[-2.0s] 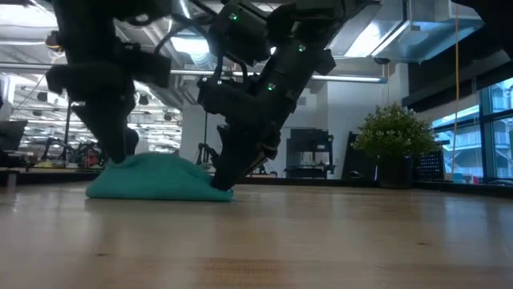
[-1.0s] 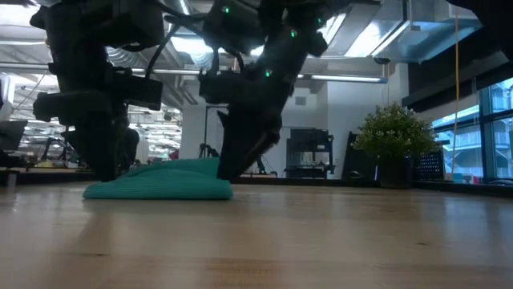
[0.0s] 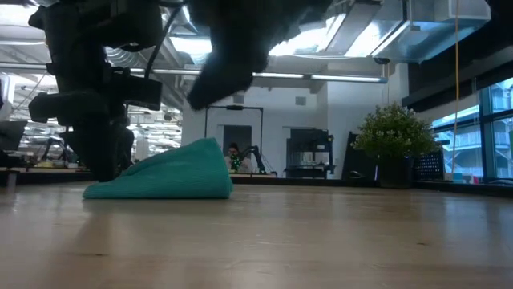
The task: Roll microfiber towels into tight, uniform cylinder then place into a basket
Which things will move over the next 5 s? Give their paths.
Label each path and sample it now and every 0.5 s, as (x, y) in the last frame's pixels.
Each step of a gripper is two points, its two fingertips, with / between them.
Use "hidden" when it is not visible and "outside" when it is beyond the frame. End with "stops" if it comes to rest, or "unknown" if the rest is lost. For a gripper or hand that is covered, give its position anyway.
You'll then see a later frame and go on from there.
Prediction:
teal microfiber towel: (172, 175) (165, 180) (159, 185) (156, 181) (157, 179) (161, 182) (163, 184) (162, 184) (167, 180) (173, 176) (169, 176)
robot's left gripper: (110, 187)/(110, 187) (109, 187)/(109, 187) (109, 187)/(109, 188) (111, 176)/(108, 178) (121, 153)/(117, 154) (120, 192)/(116, 194) (114, 196)/(109, 199) (113, 197)/(109, 200) (110, 199)/(104, 202) stops
robot's right gripper: (192, 100)/(195, 107) (203, 168)/(204, 167) (220, 192)/(220, 190) (220, 192)/(220, 190) (222, 194)/(223, 192) (221, 192)/(221, 189) (220, 182)/(217, 176) (219, 202)/(218, 194) (215, 184)/(215, 184) (210, 154)/(210, 154) (212, 156)/(212, 156)

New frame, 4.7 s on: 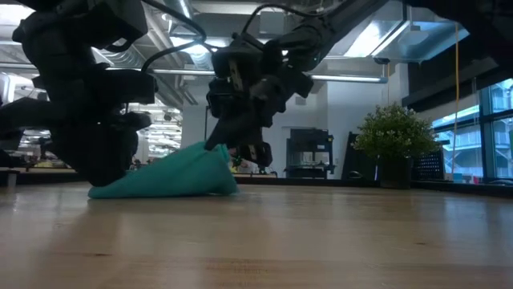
teal microfiber towel: (174, 175) (165, 177) (151, 179) (131, 182) (119, 185) (119, 185) (119, 181) (121, 181) (124, 178) (125, 180) (129, 181)
robot's left gripper: (108, 200)/(99, 204) (109, 200)/(101, 203) (61, 209)/(60, 209) (16, 212)/(16, 212) (27, 211)/(27, 211) (46, 205)/(45, 205) (74, 161)/(74, 161) (67, 167)/(64, 167) (88, 145)/(82, 144) (94, 158)/(87, 159) (85, 176)/(83, 177)
robot's right gripper: (210, 148)/(210, 148) (213, 160)/(213, 160) (205, 155)/(206, 156) (178, 145)/(179, 146) (185, 167)/(186, 168) (191, 192)/(191, 193) (194, 197)/(195, 198) stops

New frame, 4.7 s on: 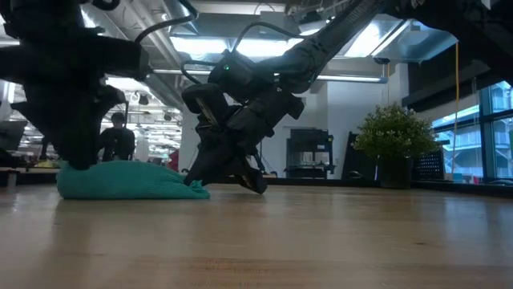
teal microfiber towel: (126, 181) (131, 180) (137, 179) (138, 178) (132, 179) (136, 179) (151, 174) (143, 177) (145, 179) stops
robot's left gripper: (92, 168)/(85, 169) (89, 167)/(89, 167) (96, 163)/(96, 163) (124, 162)/(124, 162) (90, 161)/(90, 161) (110, 165)/(110, 165) (145, 155)/(145, 155) (119, 157)/(119, 157) (94, 185)/(94, 185) (91, 192)/(91, 192) (91, 192)/(91, 192)
robot's right gripper: (196, 199)/(197, 199) (196, 199)/(197, 199) (196, 199)/(197, 199) (198, 200)/(199, 201) (199, 201)/(200, 202) (199, 202)/(200, 203) (204, 205)/(205, 206) (205, 205)/(206, 206) (201, 202)/(203, 204) (195, 181)/(201, 189) (191, 148)/(196, 157)

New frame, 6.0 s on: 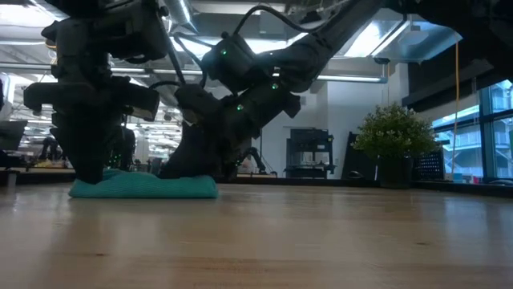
teal microfiber towel: (142, 185) (149, 182) (156, 179) (157, 180) (159, 181) (161, 182) (173, 179) (192, 173) (187, 173) (165, 178) (163, 178)
robot's left gripper: (92, 192)/(92, 192) (113, 160)/(113, 160) (149, 161)/(149, 161) (153, 162)/(153, 162) (147, 177)/(147, 177) (140, 189)/(140, 189) (135, 193)/(135, 193) (139, 192)/(139, 192) (132, 194)/(132, 194) (128, 195)/(128, 195) (126, 196)/(126, 196)
robot's right gripper: (163, 184)/(168, 188) (166, 190)/(171, 194) (169, 194)/(174, 197) (172, 197)/(177, 200) (171, 196)/(176, 200) (173, 193)/(178, 198) (178, 180)/(179, 182) (214, 166)/(215, 167) (226, 154)/(229, 156) (253, 160)/(260, 163) (273, 136)/(279, 135)

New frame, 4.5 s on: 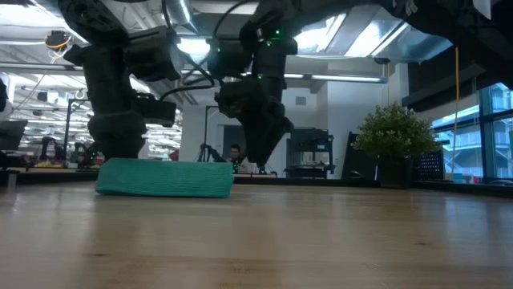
robot's right gripper: (253, 160)/(260, 163) (273, 136)/(279, 135) (229, 129)/(229, 128) (203, 152)/(205, 149) (200, 151)/(202, 148) (204, 182)/(206, 178) (206, 185)/(208, 182) (206, 131)/(209, 132) (226, 140)/(227, 139) (225, 139)/(227, 139) (213, 152)/(214, 146)

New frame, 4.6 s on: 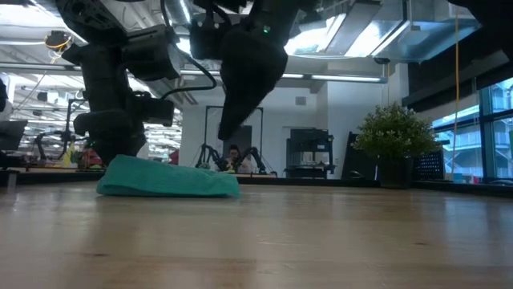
teal microfiber towel: (163, 179) (165, 179) (166, 179) (168, 179) (169, 179) (172, 178) (174, 177) (175, 177) (175, 177) (174, 177) (230, 122)
robot's left gripper: (129, 195)/(129, 195) (131, 195)/(131, 195) (133, 194)/(133, 194) (134, 194)/(134, 194) (138, 193)/(138, 193) (138, 193)/(138, 193) (140, 192)/(140, 192) (145, 191)/(145, 191) (145, 191)/(144, 191) (132, 170)/(130, 170) (120, 113)/(118, 109)
robot's right gripper: (225, 139)/(226, 139) (209, 158)/(210, 149) (198, 168)/(199, 160) (185, 181)/(186, 177) (183, 196)/(184, 190) (182, 194)/(184, 191) (183, 194)/(183, 193) (183, 194)/(184, 194) (183, 194)/(183, 194) (185, 195)/(185, 195) (209, 158)/(209, 157)

